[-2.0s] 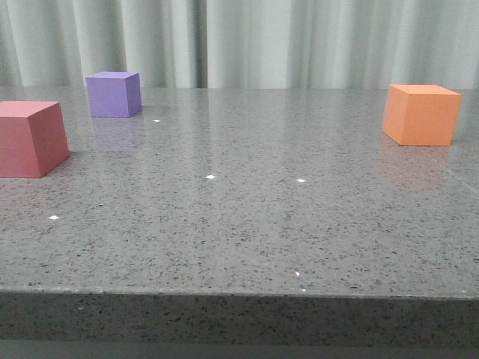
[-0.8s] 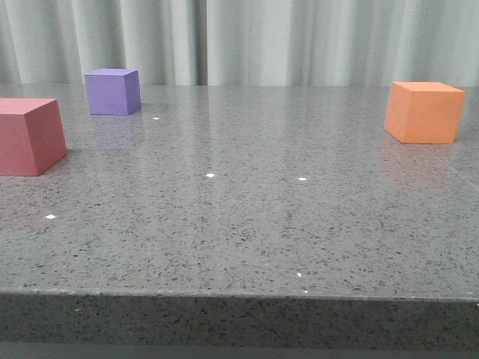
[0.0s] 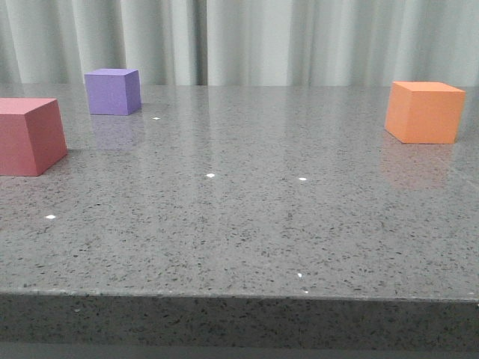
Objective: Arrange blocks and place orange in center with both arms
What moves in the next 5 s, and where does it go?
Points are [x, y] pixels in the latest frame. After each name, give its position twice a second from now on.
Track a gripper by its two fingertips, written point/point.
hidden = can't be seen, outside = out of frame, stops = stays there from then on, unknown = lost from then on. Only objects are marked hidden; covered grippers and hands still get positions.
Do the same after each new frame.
orange block: [425, 112] [426, 111] [426, 111] [424, 111] [380, 73] [296, 53] [223, 87] [207, 104] [207, 109] stops
right gripper: outside [456, 7]/[478, 6] [401, 62]/[474, 61] [398, 96]/[460, 89] [353, 71]/[412, 63] [267, 49]/[327, 46] [195, 84]/[252, 86] [179, 100]/[238, 102] [175, 79]/[244, 82] [173, 41]/[251, 46] outside

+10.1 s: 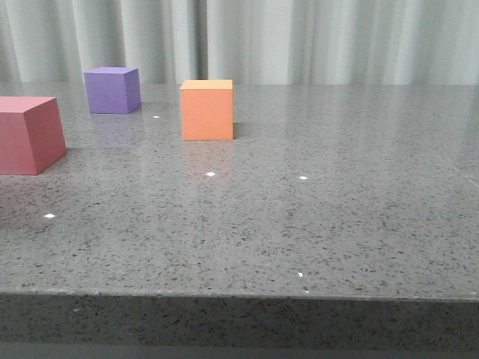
orange block: [207, 109] [207, 109] [207, 109] [207, 109] [207, 109] [206, 105] [203, 83] [113, 5] [71, 58] [75, 82] [75, 94]
left gripper: outside outside [165, 31]/[251, 40] [168, 52]/[250, 59] [165, 79]/[243, 82] [176, 104]/[248, 107] [176, 80]/[231, 84] outside [39, 51]/[97, 58] [44, 75]/[100, 82] [44, 88]/[99, 95]

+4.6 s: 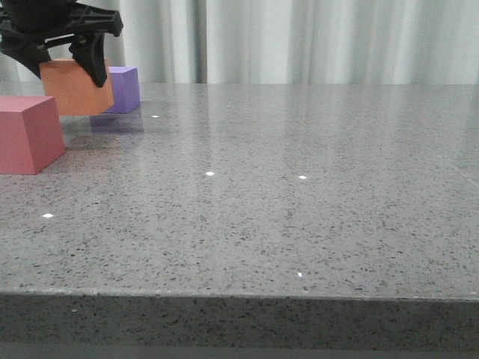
orange block: [76, 87] [75, 96] [74, 105] stops
left gripper: [45, 80]/[100, 87] [43, 89]/[99, 96] [42, 99]/[97, 106] [33, 110]/[106, 118] [13, 31]/[89, 34] outside outside outside outside outside outside

